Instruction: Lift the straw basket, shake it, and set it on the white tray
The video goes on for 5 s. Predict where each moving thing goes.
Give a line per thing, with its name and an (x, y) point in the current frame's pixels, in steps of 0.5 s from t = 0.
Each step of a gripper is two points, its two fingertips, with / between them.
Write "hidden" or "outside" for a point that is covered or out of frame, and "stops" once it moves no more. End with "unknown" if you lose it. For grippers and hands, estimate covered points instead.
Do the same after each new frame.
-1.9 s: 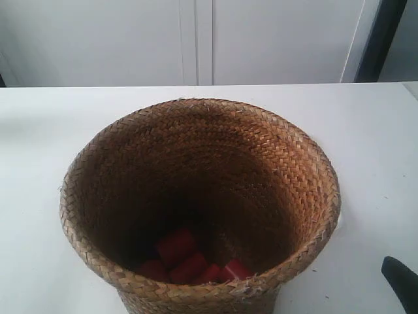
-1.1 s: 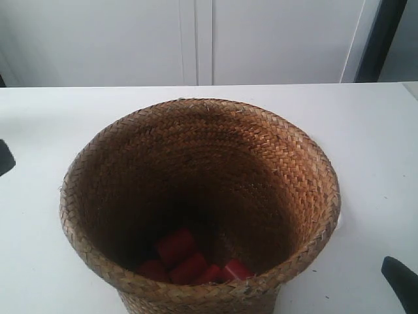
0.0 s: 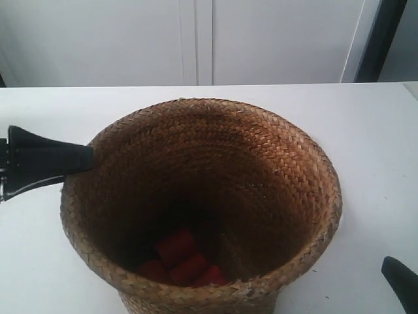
straw basket: (201, 211) (199, 211) (207, 243) (188, 206) (189, 199) (190, 202) (182, 194) (193, 144) (162, 164) (168, 186) (166, 175)
left gripper: (92, 157)/(89, 162) (108, 173)/(98, 178) (112, 183)/(104, 186) (103, 147)/(97, 150) (111, 136)/(104, 139) (117, 140)/(110, 143) (118, 135)/(111, 137) outside (21, 124)/(14, 130) (44, 127)/(37, 131) (38, 102)/(31, 107)
right gripper: (383, 267)/(388, 259) (390, 258)/(394, 251) (408, 211)/(417, 202) outside outside (289, 177)/(299, 174) (253, 154)/(265, 157) (334, 72)/(356, 71) (255, 135)/(271, 139) (260, 143)/(275, 147) (255, 114)/(271, 118)

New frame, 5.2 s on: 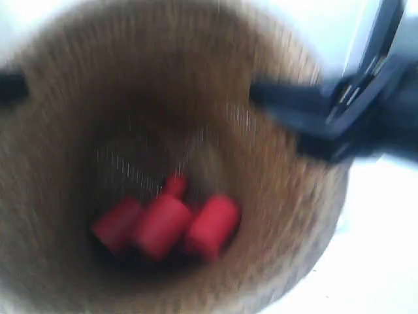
straw basket: (163, 161) (184, 139) (185, 139) (194, 128) (225, 115) (268, 117) (289, 124) (295, 129) (302, 131) stops
left gripper: (27, 85)/(21, 90) outside outside outside (127, 20)/(120, 25) (170, 39)/(163, 44) (206, 56)/(200, 61) (221, 63)/(215, 67) (225, 53)/(222, 57) (208, 37)/(205, 40) (179, 19)/(175, 20)
right gripper: (251, 93)/(268, 97) (304, 39)/(322, 37) (309, 35)/(326, 33) outside (370, 20)/(380, 24) (361, 30)/(370, 34) (354, 44)/(362, 48) (352, 56)/(359, 59) (357, 63)/(369, 71) outside outside

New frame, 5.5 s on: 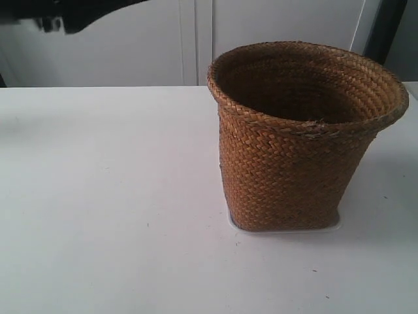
left gripper: (149, 0)/(144, 0) (127, 90)/(128, 128) (135, 192)/(121, 300) outside outside outside outside outside outside outside outside

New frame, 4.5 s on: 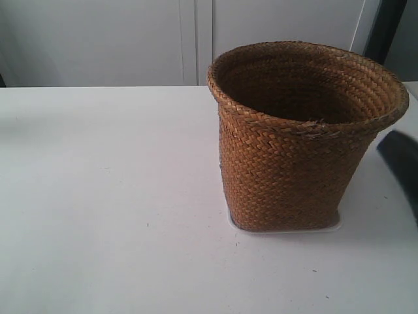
right gripper: (379, 147)/(392, 133) outside outside outside outside (412, 211)/(417, 206) (402, 223)/(411, 214) (391, 250)/(398, 241) (385, 268)/(389, 259) stops

